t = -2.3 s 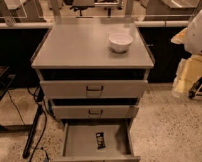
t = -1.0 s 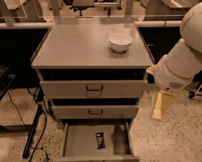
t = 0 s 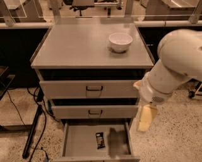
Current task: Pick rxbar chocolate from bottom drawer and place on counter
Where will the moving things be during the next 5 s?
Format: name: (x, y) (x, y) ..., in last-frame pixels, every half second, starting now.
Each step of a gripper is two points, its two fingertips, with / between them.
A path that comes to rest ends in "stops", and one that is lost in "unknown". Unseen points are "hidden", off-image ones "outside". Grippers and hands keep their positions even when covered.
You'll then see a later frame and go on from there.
robot gripper: (141, 131)/(134, 85) (134, 137)/(128, 92) (127, 144)/(124, 98) (120, 150)/(118, 107) (117, 151)/(115, 110) (113, 152)/(112, 114) (113, 152)/(111, 116) (112, 151)/(111, 117) (110, 149)/(110, 117) (109, 149)/(109, 119) (107, 153)/(107, 124)

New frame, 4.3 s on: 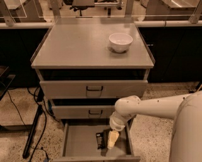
robot gripper: (110, 148)/(110, 118) (108, 151)/(108, 122) (107, 153)/(107, 124) (105, 155)/(106, 127) (104, 155)/(106, 128) (104, 155)/(106, 129) (104, 153)/(106, 130) (103, 152)/(106, 130) (100, 152)/(103, 128) (98, 152)/(100, 129) (98, 152)/(100, 129)

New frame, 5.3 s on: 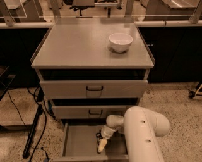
black rxbar chocolate bar: (100, 140) (100, 140) (100, 140) (100, 140) (100, 140) (100, 141) (100, 141) (100, 141) (100, 141) (103, 137) (104, 138)
robot gripper: (99, 151)/(101, 129) (101, 151)/(102, 129) (101, 152)/(102, 130) (101, 152)/(102, 130) (100, 151)/(101, 130) (100, 148)/(100, 132) (99, 144)/(99, 134) (99, 144)/(99, 134) (99, 144)/(99, 134) (101, 135)/(100, 131) (102, 134)/(101, 131)

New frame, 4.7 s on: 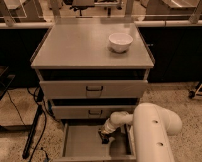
black rxbar chocolate bar: (104, 136) (104, 138) (103, 140) (104, 137) (105, 135) (107, 131) (110, 125) (112, 122) (113, 121) (114, 120) (116, 119)
robot gripper: (102, 132)/(101, 129) (101, 134)/(101, 132) (101, 136)/(101, 134) (102, 134)/(102, 131) (103, 131)/(103, 129) (104, 127)/(104, 125) (107, 121)/(107, 119) (109, 117)/(109, 115) (110, 117)/(110, 114) (111, 116)/(111, 113) (112, 115)/(112, 112)

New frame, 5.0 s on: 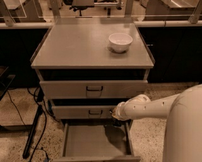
black rxbar chocolate bar: (116, 119) (115, 115) (114, 112) (114, 109) (113, 107) (113, 105) (112, 103) (109, 99) (103, 90) (104, 86) (105, 82)
robot gripper: (112, 115)/(112, 112) (111, 111)/(111, 109) (110, 108)/(110, 105) (110, 105)/(109, 102) (110, 103)/(109, 100) (110, 101)/(109, 98) (109, 99)/(108, 96) (105, 94)/(105, 92) (98, 86)/(98, 83) (99, 82)/(99, 78) (101, 78)/(100, 74)

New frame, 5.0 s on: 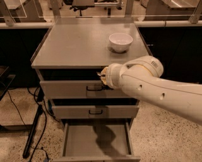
black rxbar chocolate bar: (105, 82) (105, 71) (105, 60) (104, 54) (102, 52) (99, 46) (97, 35) (96, 37) (94, 39) (95, 43) (95, 44)
robot gripper: (101, 78)/(100, 74) (101, 67)/(101, 63) (101, 56)/(101, 53) (100, 50)/(100, 47) (98, 48)/(98, 44) (95, 42)/(95, 38) (92, 30)/(92, 27) (91, 31)/(91, 27) (91, 33)/(90, 29) (92, 36)/(91, 33) (92, 38)/(91, 34)

